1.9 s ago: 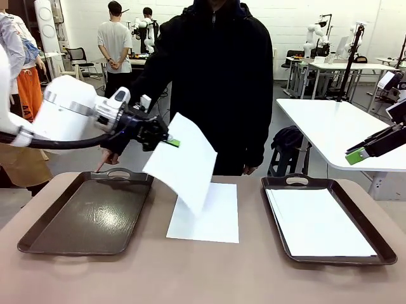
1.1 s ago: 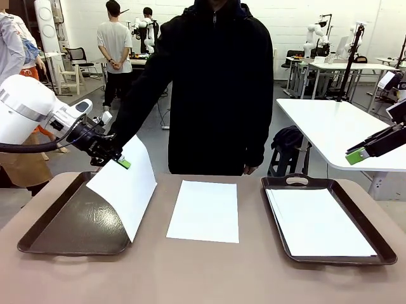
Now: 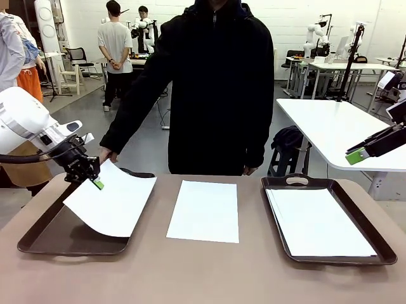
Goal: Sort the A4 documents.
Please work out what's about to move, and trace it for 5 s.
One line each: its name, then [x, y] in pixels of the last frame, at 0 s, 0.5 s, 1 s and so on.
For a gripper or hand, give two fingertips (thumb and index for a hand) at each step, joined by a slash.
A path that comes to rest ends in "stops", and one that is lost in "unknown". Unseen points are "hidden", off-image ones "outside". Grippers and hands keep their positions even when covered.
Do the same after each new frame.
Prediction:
white A4 sheet: [112, 201] [105, 208] [105, 208] [103, 210] stops
hand on the left: [108, 161]/[95, 171] [109, 161]/[96, 170] [110, 161]/[96, 170] [110, 161]/[96, 170] [110, 161]/[95, 171] [116, 162]/[110, 166] [155, 160]/[151, 162] [172, 168]/[169, 171] [169, 169]/[166, 171] stops
robot's left gripper: [101, 188]/[101, 188] [93, 192]/[93, 192] [93, 194]/[88, 196] [95, 189]/[78, 196] [94, 183]/[70, 193] [94, 182]/[70, 194] [94, 182]/[70, 193] [94, 182]/[70, 193] [114, 157]/[90, 162] [110, 129]/[90, 131] [87, 128]/[76, 124]

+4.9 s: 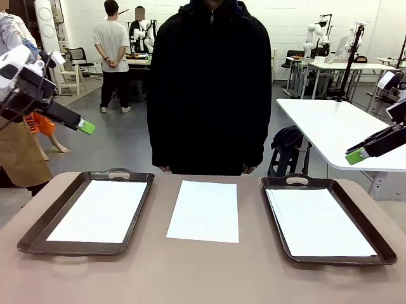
white A4 sheet: [206, 211] [206, 211] [206, 211] [206, 211] [206, 211] [206, 211] [206, 211] [206, 204] [210, 175] [213, 153] [215, 149]
hand on the left: [168, 170]/[165, 172] [168, 169]/[165, 171] [169, 168]/[165, 170] [169, 168]/[165, 170] [167, 170]/[164, 171] [169, 170]/[165, 175] [181, 173]/[173, 185] [190, 178]/[182, 183] [192, 162]/[184, 163] [195, 146]/[187, 146] [166, 148]/[156, 152]
hand on the right: [245, 170]/[247, 174] [245, 170]/[247, 174] [245, 170]/[247, 174] [245, 171]/[247, 174] [245, 172]/[247, 176] [244, 173]/[246, 179] [238, 173]/[244, 187] [233, 175]/[241, 187] [233, 162]/[241, 170] [235, 146]/[242, 148] [237, 143]/[239, 142]

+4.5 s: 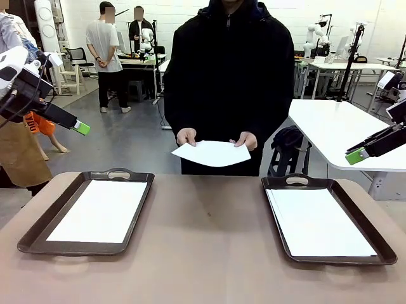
white A4 sheet: [213, 153] [215, 149] [217, 145] [219, 141] [211, 143] [209, 139] [209, 140] [209, 139] [206, 141] [204, 141] [203, 139]
hand on the left: [195, 146]/[187, 146] [166, 148]/[156, 152] [138, 151]/[126, 158] [110, 154]/[96, 163] [103, 156]/[88, 165] [104, 156]/[89, 165] stops
hand on the right: [235, 146]/[242, 148] [237, 143]/[239, 142] [238, 139]/[237, 137] [240, 136]/[234, 132] [233, 135]/[227, 130] [231, 133]/[225, 128] [231, 133]/[225, 127] [230, 132]/[225, 127] stops
robot's left gripper: [86, 130]/[73, 125] [86, 130]/[73, 125] [86, 130]/[73, 125] [86, 130]/[73, 125] [86, 129]/[73, 125] [123, 124]/[110, 132] [159, 114]/[151, 133] [180, 118]/[173, 140] [194, 122]/[188, 144] [194, 125]/[192, 137] [193, 132]/[193, 133]

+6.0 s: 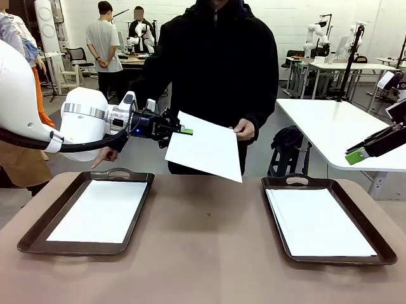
white A4 sheet: [205, 146] [203, 149] [193, 152] [161, 170] [129, 188] [113, 194] [107, 202] [101, 206] [99, 209] [100, 210] [101, 212]
hand on the left: [107, 159]/[92, 168] [105, 158]/[89, 167] [105, 158]/[89, 167] [105, 158]/[91, 167] [106, 158]/[92, 168] [106, 158]/[92, 168] [106, 159]/[92, 168] [106, 159]/[92, 168] [108, 158]/[96, 166] [113, 158]/[105, 164] [117, 157]/[113, 162]
hand on the right: [235, 131]/[230, 129] [234, 136]/[232, 133] [246, 167]/[244, 170] stops
robot's left gripper: [192, 131]/[192, 131] [192, 131]/[192, 131] [188, 133]/[188, 133] [148, 141]/[148, 141] [125, 167]/[125, 167] [108, 175]/[108, 175] [97, 184]/[97, 185] [92, 190]/[89, 191] [94, 188]/[78, 192] [89, 180]/[62, 186] [87, 178]/[59, 184]

